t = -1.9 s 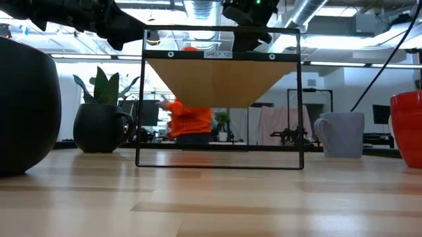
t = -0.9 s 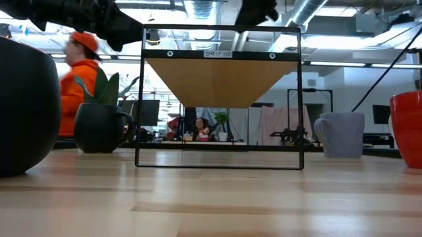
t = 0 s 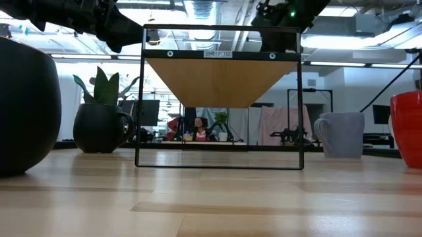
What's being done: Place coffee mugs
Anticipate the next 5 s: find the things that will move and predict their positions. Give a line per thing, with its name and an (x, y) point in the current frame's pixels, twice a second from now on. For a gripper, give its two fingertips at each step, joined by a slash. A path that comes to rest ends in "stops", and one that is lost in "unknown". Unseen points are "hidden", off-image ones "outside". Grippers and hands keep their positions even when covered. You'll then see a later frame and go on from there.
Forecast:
robot's left gripper: (149, 37)/(147, 31) (151, 44)/(151, 39) (169, 56)/(172, 55) (167, 37)/(170, 36) (173, 42)/(169, 45) (177, 66)/(170, 70) (180, 69)/(178, 70) (185, 64)/(185, 64) (186, 55)/(186, 55) (188, 67)/(188, 67) (188, 66)/(186, 66)
robot's right gripper: (256, 68)/(256, 68) (251, 66)/(251, 66) (250, 61)/(250, 61) (239, 36)/(239, 36) (244, 41)/(244, 41) (244, 40)/(245, 41) (245, 42)/(246, 42) (245, 42)/(246, 42) stops

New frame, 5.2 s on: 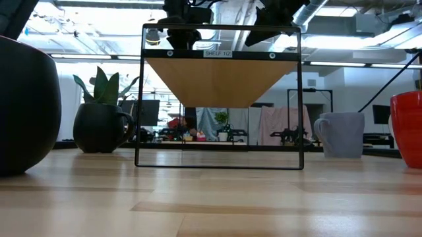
robot's left gripper: (189, 66)/(187, 66) (195, 50)/(194, 50) (197, 14)/(197, 14) outside outside (153, 12)/(153, 12) (153, 12)/(153, 12) (151, 29)/(151, 29) (131, 56)/(130, 56) (100, 97)/(94, 96) (98, 110)/(91, 108)
robot's right gripper: (247, 44)/(248, 45) (248, 46)/(248, 46) (277, 68)/(277, 68) (281, 68)/(281, 68) (269, 76)/(269, 76) (261, 80)/(261, 80) (250, 80)/(250, 80) (271, 65)/(271, 65) (280, 41)/(281, 41) (282, 44)/(282, 44) (282, 44)/(283, 45)

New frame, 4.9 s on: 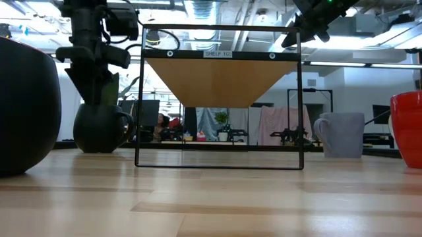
round black mug: (103, 128) (104, 128) (104, 90) (156, 48) (185, 42) (191, 49) (194, 53) stops
robot's left gripper: (98, 107)/(92, 104) (94, 122)/(89, 122) (99, 86)/(99, 86) (141, 28)/(141, 28) (180, 39)/(179, 39) (182, 47)/(181, 45) (188, 45)/(186, 43) (194, 46)/(190, 42) (187, 22)/(182, 19) (172, 45)/(172, 44) (163, 62)/(163, 62)

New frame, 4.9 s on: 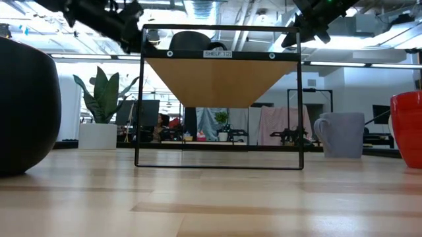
light gray mug: (341, 135) (341, 135) (341, 135) (341, 135) (341, 135) (341, 135) (341, 135) (342, 117) (344, 95) (320, 76) (290, 59)
robot's left gripper: (161, 53)/(161, 53) (172, 72)/(172, 72) (173, 71)/(173, 71) (176, 75)/(176, 75) (163, 30)/(163, 30) (146, 12)/(146, 12) stops
robot's right gripper: (282, 44)/(283, 45) (282, 44)/(283, 45) (282, 44)/(282, 44) (282, 44)/(282, 44) (295, 59)/(296, 59) (323, 82)/(327, 85) (328, 119)/(334, 119) (342, 129)/(344, 126) (353, 97)/(353, 97) (323, 24)/(323, 25) (282, 24)/(282, 25)

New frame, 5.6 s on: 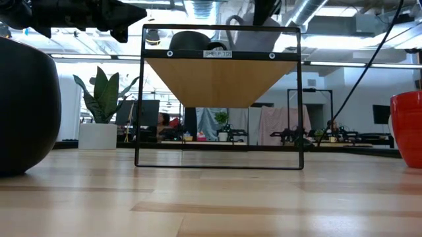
light gray mug: (254, 38) (252, 44) (249, 53) (248, 57) (248, 57) (248, 57) (248, 57) (248, 57) (248, 57) (244, 58) (241, 58)
robot's right gripper: (259, 33)/(259, 34) (254, 40)/(254, 40) (255, 52)/(255, 52) (251, 52)/(251, 53) (241, 43)/(241, 45) (232, 38)/(234, 43) (252, 14)/(252, 20) (290, 32)/(290, 32) (282, 66)/(283, 67) (265, 73)/(265, 73) (265, 74)/(265, 74)

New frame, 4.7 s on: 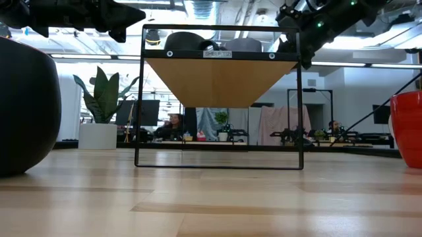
robot's left gripper: (144, 14)/(144, 14) (144, 22)/(144, 22) (144, 22)/(144, 22) (144, 22)/(144, 22) (144, 22)/(144, 22) (144, 22)/(144, 22) (144, 22)/(144, 22) outside (86, 2)/outside (72, 62)/(32, 57) (62, 103)/(21, 102)
robot's right gripper: (263, 72)/(263, 73) (270, 66)/(271, 66) (288, 48)/(289, 52) (287, 52)/(288, 56) (287, 52)/(288, 56) (309, 54)/(309, 62) (362, 76)/(364, 83) (327, 54)/(326, 62) (325, 55)/(324, 62) (324, 57)/(323, 64) (325, 71)/(325, 77)

